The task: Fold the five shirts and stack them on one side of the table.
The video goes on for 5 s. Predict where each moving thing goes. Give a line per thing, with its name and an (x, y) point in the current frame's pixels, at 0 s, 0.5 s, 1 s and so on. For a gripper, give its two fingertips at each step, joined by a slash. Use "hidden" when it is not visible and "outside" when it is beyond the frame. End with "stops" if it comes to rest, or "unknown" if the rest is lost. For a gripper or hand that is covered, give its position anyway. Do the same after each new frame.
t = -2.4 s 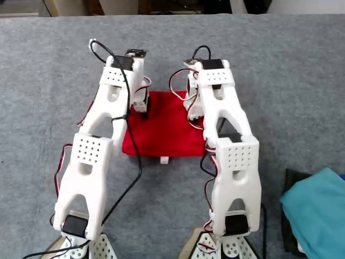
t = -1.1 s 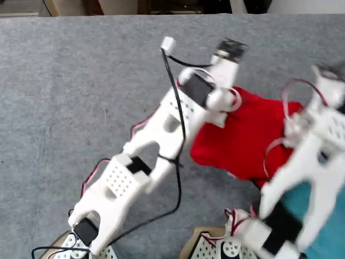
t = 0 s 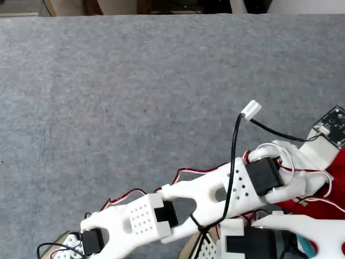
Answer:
red folded shirt: (321, 198) (321, 205) stops
left gripper: (316, 187)/(312, 184) (314, 163)/(300, 158) (229, 107)/(213, 103) (151, 91)/(133, 90) (90, 127)/(72, 128) (66, 160)/(52, 162) (75, 178)/(65, 180) (76, 180)/(67, 182) stops
right gripper: outside outside (311, 169)/(325, 173) (258, 149)/(277, 147) (231, 149)/(250, 144) (213, 156)/(229, 153) (211, 174)/(222, 170) (211, 178)/(220, 174) (211, 181)/(219, 177) stops

